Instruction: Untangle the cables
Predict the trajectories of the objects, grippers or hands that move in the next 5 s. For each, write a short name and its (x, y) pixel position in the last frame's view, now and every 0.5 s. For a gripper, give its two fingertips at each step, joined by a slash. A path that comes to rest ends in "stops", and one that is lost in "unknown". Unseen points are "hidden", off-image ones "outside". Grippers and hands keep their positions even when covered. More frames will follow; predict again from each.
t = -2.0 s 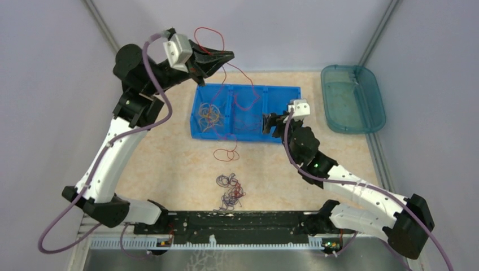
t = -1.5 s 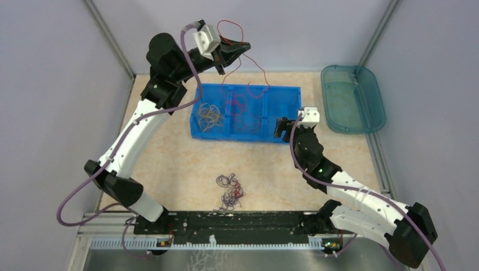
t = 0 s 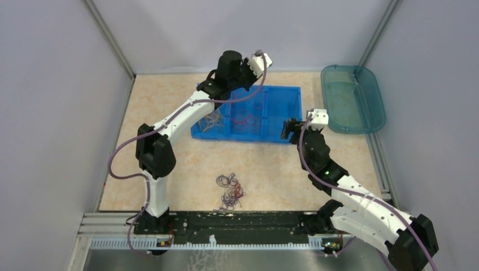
red cable: (236, 192) (236, 192) (236, 192) (236, 192) (236, 192) (236, 192) (236, 192) (236, 192) (236, 192) (238, 192) (231, 172)
dark purple cable: (231, 195) (231, 195) (231, 195) (231, 195) (231, 195) (231, 195) (231, 195) (231, 195) (231, 195) (232, 195) (234, 177)
dark purple cable: (229, 200) (229, 200) (229, 200) (229, 200) (229, 200) (229, 200) (229, 200) (229, 200) (229, 200) (230, 200) (232, 181)
robot's left gripper: (258, 75)/(258, 75) (256, 77)/(256, 77) (251, 87)/(251, 87) (248, 86)/(258, 97) (219, 75)/(232, 92) (211, 118)/(218, 138) (211, 118)/(217, 137) (210, 116)/(217, 136) (209, 113)/(216, 133) (209, 110)/(217, 131) (213, 116)/(219, 137)
robot's right gripper: (286, 120)/(304, 121) (286, 120)/(305, 122) (286, 120)/(303, 122) (285, 122)/(304, 124) (262, 136)/(279, 132) (236, 177)/(244, 171) (238, 179)/(238, 178) (234, 178)/(243, 173) (234, 179)/(238, 178) (238, 182)/(240, 181) (232, 164)/(232, 164)

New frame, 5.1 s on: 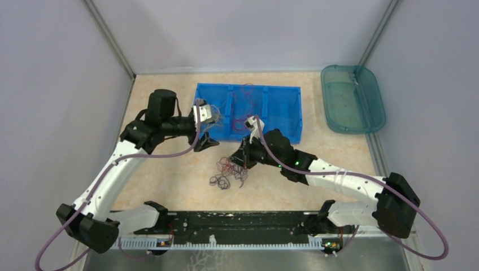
red cable: (229, 165) (228, 163) (226, 152) (227, 147) (230, 148) (229, 145) (225, 138) (226, 142) (223, 143) (225, 140) (227, 136)
dark purple cable: (235, 171) (233, 172) (231, 162) (228, 160) (231, 162) (233, 160) (231, 156) (233, 156) (228, 158) (231, 158) (235, 155)
dark purple cable: (222, 180) (222, 182) (222, 180) (223, 180) (228, 180) (228, 181) (227, 184) (230, 183) stops
robot's left gripper: (215, 123)/(219, 143) (220, 150)/(221, 166) (222, 155)/(222, 155) (223, 148)/(223, 148) (226, 152)/(226, 152) (223, 143)/(223, 143) (218, 119)/(218, 119) (221, 130)/(221, 130) (223, 138)/(223, 138) stops
robot's right gripper: (229, 158)/(229, 158) (226, 153)/(226, 152) (224, 150)/(226, 148) (229, 158)/(238, 146) (227, 151)/(237, 139) (236, 152)/(243, 146) (244, 163)/(248, 161) (240, 137)/(253, 122) (222, 145)/(231, 125) (213, 140)/(223, 122) (228, 146)/(236, 137)

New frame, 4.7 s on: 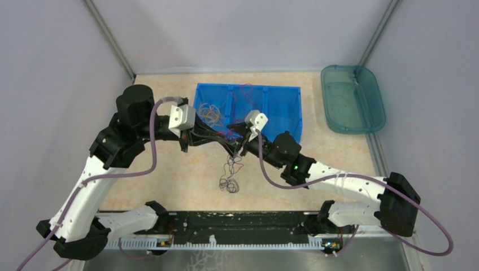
red cable: (228, 137) (227, 135) (219, 117) (198, 72) (149, 25) hidden (234, 97) (249, 116) stops
dark purple cable: (233, 155) (238, 155) (242, 157) (242, 154) (247, 164) (257, 184) (255, 179) (254, 175) (256, 177) stops
dark purple cable: (231, 169) (239, 171) (247, 176) (253, 183) (255, 184) (250, 187) stops
robot's left gripper: (224, 138)/(224, 138) (220, 133)/(220, 133) (214, 112)/(214, 112) (194, 67)/(194, 67) (166, 28)/(166, 28) outside (228, 85)/(228, 85) (249, 114)/(249, 114) (257, 105)/(257, 105) (244, 89)/(254, 107) (231, 110)/(236, 131)
robot's right gripper: (217, 138)/(226, 126) (239, 144)/(241, 142) (245, 156)/(246, 156) (257, 171)/(257, 171) (263, 170)/(263, 170) (268, 173)/(268, 172) (259, 161)/(260, 160) (257, 153)/(259, 152) (260, 155)/(265, 153) (261, 158)/(271, 154) (255, 170)/(265, 164)

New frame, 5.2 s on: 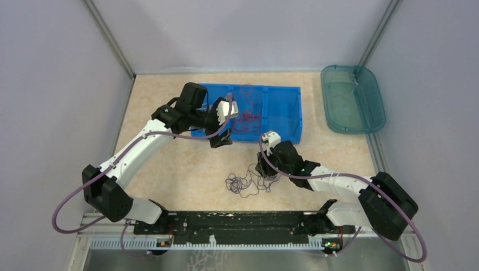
dark purple cable: (257, 180) (259, 180) (259, 180) (243, 162) (236, 164) (237, 163) (227, 151) (230, 154) (231, 157) (232, 135) (232, 119)
dark purple cable: (248, 185) (248, 185) (248, 185) (236, 175) (234, 182) (235, 179) (231, 170) (238, 173) (236, 178) (234, 192) (234, 204)
robot's left gripper: (227, 122)/(232, 142) (224, 126)/(228, 147) (224, 127)/(228, 147) (227, 140)/(229, 159) (235, 147)/(236, 157) (234, 146)/(234, 146) (237, 127)/(237, 127) (238, 128)/(238, 128) (241, 110)/(241, 110) (233, 73)/(233, 73) (233, 71)/(233, 71)
robot's right gripper: (256, 168)/(264, 163) (250, 166)/(254, 162) (254, 168)/(255, 167) (243, 147)/(243, 147) (232, 148)/(232, 148) (237, 144)/(237, 144) (237, 152)/(246, 137) (224, 148)/(228, 139) (215, 158)/(216, 151) (225, 172)/(227, 166) (231, 167)/(239, 157)

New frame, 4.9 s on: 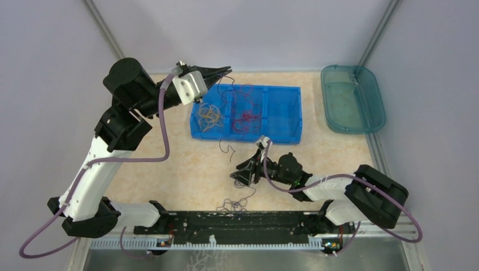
dark purple cable: (227, 116) (247, 127) (270, 121) (283, 120) (285, 127) (283, 127) stops
dark purple cable: (243, 180) (243, 180) (243, 180) (243, 180) (243, 180) (243, 180) (243, 180) (243, 180) (243, 180) (231, 167) (223, 166)
dark purple cable: (234, 204) (234, 204) (234, 204) (234, 204) (234, 204) (234, 204) (234, 204) (234, 204) (233, 205) (222, 191) (217, 188)
robot's left gripper: (231, 68)/(231, 68) (249, 91)/(249, 91) (281, 84)/(281, 84) (292, 79)/(292, 81) (283, 80)/(290, 100) (276, 99)/(277, 120) (255, 105)/(259, 125) (215, 113)/(222, 134) (212, 113)/(219, 134) (213, 121)/(217, 146) (220, 137)/(220, 161)
robot's right gripper: (230, 174)/(236, 167) (252, 134)/(267, 129) (291, 136)/(308, 140) (297, 137)/(313, 141) (299, 132)/(316, 137) (296, 131)/(313, 135) (271, 141)/(287, 140) (246, 183)/(256, 177) (250, 189)/(250, 188) (233, 150)/(233, 150) (224, 154)/(224, 154)

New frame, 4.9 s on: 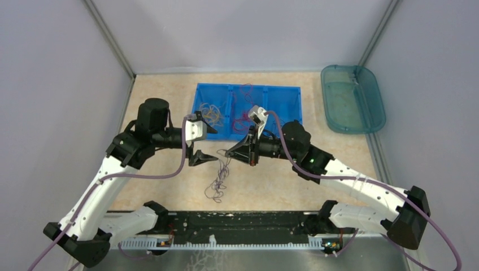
dark purple cable: (223, 168) (221, 161) (225, 168) (224, 158) (219, 136) (223, 113) (221, 112) (223, 136) (223, 151) (219, 149) (215, 147)
dark purple cable: (216, 189) (222, 180) (228, 197) (220, 179) (229, 186) (221, 204) (217, 213) stops
robot's left gripper: (218, 134)/(218, 158) (227, 152)/(225, 168) (226, 151)/(226, 153) (229, 134)/(229, 134) (226, 107)/(226, 107) (218, 75)/(218, 75) (222, 80)/(222, 80) (230, 114)/(230, 114) (232, 122)/(232, 122) (229, 110)/(229, 110) (221, 97)/(221, 97)
robot's right gripper: (225, 153)/(225, 153) (221, 157)/(221, 157) (220, 159)/(220, 159) (217, 162)/(217, 158) (208, 163)/(209, 160) (213, 174)/(214, 172) (221, 153)/(229, 140) (228, 130)/(240, 113) (218, 136)/(224, 127) (223, 158)/(227, 153) (227, 165)/(233, 158)

